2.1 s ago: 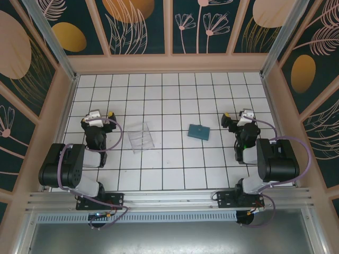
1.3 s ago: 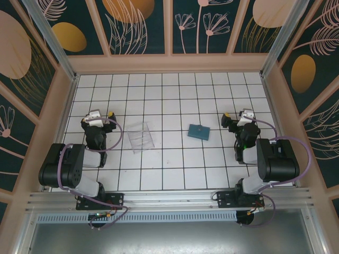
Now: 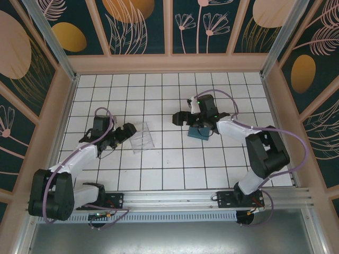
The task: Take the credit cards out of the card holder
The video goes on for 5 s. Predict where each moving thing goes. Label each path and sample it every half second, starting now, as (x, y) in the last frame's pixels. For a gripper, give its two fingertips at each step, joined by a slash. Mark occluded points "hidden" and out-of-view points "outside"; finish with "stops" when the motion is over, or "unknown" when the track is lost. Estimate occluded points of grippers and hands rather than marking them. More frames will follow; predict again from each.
clear acrylic card stand: (140, 138) (142, 137) (152, 137) (159, 135) (164, 129) (168, 123) (172, 118) stops
teal card holder: (199, 132) (199, 132) (199, 132) (199, 132) (199, 132) (199, 132) (199, 132) (199, 132) (199, 132) (196, 134) (190, 138)
robot's left gripper: (123, 139)/(134, 130) (130, 138)/(140, 130) (140, 134)/(150, 127) (149, 132)/(157, 126) (156, 123)/(164, 117) (160, 121)/(167, 115) (161, 115)/(169, 110) (160, 116)/(169, 111) (158, 113)/(168, 108) (154, 113)/(165, 109) (149, 122)/(160, 118)
robot's right gripper: (173, 120)/(186, 121) (166, 124)/(177, 126) (163, 128)/(174, 130) (161, 129)/(170, 131) (168, 121)/(177, 125) (171, 115)/(180, 119) (172, 112)/(181, 116) (171, 111)/(181, 115) (179, 110)/(191, 113) (190, 126)/(202, 129) (186, 135)/(198, 136)

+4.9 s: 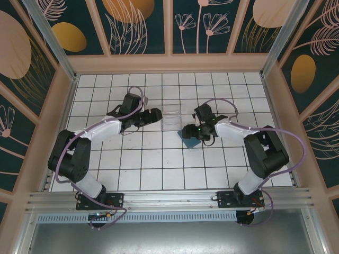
teal card holder: (190, 138) (188, 139) (181, 147) (171, 156) (170, 157) (169, 157) (167, 158) stops
robot's left gripper: (150, 120)/(161, 116) (148, 124)/(159, 120) (145, 130)/(156, 126) (140, 142)/(152, 138) (143, 143)/(152, 139) (146, 145)/(152, 141) (142, 151)/(149, 148) (145, 152)/(150, 148) (153, 155)/(157, 152) (152, 154)/(158, 151) (149, 150)/(155, 148)
robot's right gripper: (185, 135)/(198, 136) (187, 135)/(196, 135) (179, 145)/(188, 145) (166, 157)/(180, 158) (162, 158)/(174, 157) (168, 157)/(173, 149) (168, 159)/(168, 152) (168, 158)/(169, 154) (168, 157)/(168, 155) (169, 154)/(169, 150) (168, 145)/(174, 139)

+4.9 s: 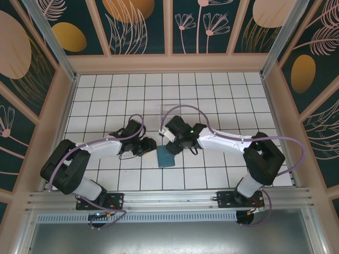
teal card holder: (166, 157) (166, 157) (165, 156) (162, 156) (163, 154) (164, 153) (167, 153) (175, 154) stops
robot's left gripper: (150, 151)/(156, 148) (144, 148)/(150, 145) (144, 149)/(150, 146) (150, 147)/(158, 144) (150, 148)/(159, 145) (150, 146)/(159, 143) (150, 148)/(158, 145) (151, 151)/(157, 148) (158, 148)/(163, 146) (162, 151)/(164, 149) (165, 148)/(165, 148)
robot's right gripper: (171, 148)/(176, 141) (162, 153)/(173, 151) (171, 153)/(173, 152) (168, 149)/(169, 149) (164, 145)/(164, 145) (165, 143)/(165, 143) (178, 146)/(178, 146) (200, 157)/(201, 157) (200, 159)/(200, 159) stops

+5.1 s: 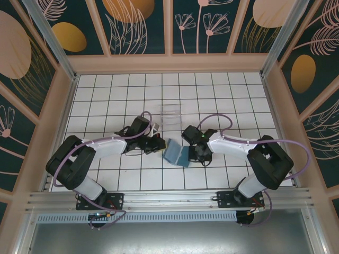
teal card holder: (176, 153) (167, 147) (169, 151) (171, 151) (175, 151) (176, 151) (177, 152) (177, 152) (175, 153) stops
black credit card: hidden (168, 147) (170, 150) (174, 151) (177, 151) stops
robot's left gripper: (166, 147)/(167, 147) (163, 137)/(163, 137) (161, 147)/(162, 147) (153, 150)/(157, 149) (152, 155)/(156, 154) (153, 139)/(158, 138) (170, 138)/(173, 137) (176, 141)/(179, 140) (169, 152)/(171, 151) (166, 154)/(168, 153) (169, 152)/(172, 150)
robot's right gripper: (197, 159)/(197, 159) (182, 153)/(182, 153) (190, 149)/(190, 149) (194, 150)/(194, 150) (194, 146)/(197, 146) (187, 141)/(192, 141) (179, 143)/(184, 144) (183, 150)/(187, 150) stops

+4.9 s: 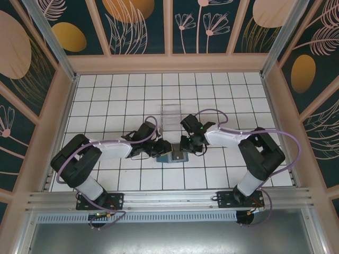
black credit card: (177, 151) (177, 151) (176, 151) (176, 151) (175, 151) (174, 151) (173, 151) (173, 151) (173, 151) (171, 151) (169, 149)
robot's left gripper: (169, 152)/(172, 150) (169, 153)/(172, 152) (167, 152)/(172, 150) (167, 152)/(172, 151) (167, 152)/(169, 151) (164, 151)/(167, 150) (165, 151)/(168, 150) (167, 152)/(170, 151) (168, 152)/(171, 151) (168, 152)/(169, 151) (163, 150)/(164, 150)

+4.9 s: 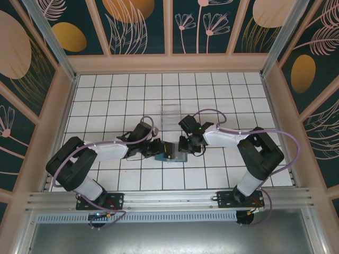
black credit card: (169, 151) (165, 142) (162, 130) (165, 119) (170, 117) (171, 120) (172, 121) (171, 121) (171, 121) hidden hidden
robot's left gripper: (164, 151)/(165, 150) (160, 145)/(160, 145) (159, 130)/(160, 130) (163, 120)/(163, 120) (170, 115)/(170, 116) (171, 118)/(171, 119) (170, 119)/(170, 119) (171, 120)/(171, 122) (170, 114)/(170, 119) (172, 105)/(174, 111) (171, 110)/(176, 112)
robot's right gripper: (181, 150)/(184, 151) (182, 151)/(186, 151) (183, 145)/(187, 145) (190, 140)/(193, 140) (190, 139)/(194, 139) (191, 139)/(194, 139) (191, 138)/(195, 139) (192, 138)/(195, 139) (192, 138)/(195, 139) (191, 139)/(195, 140) (189, 143)/(194, 145)

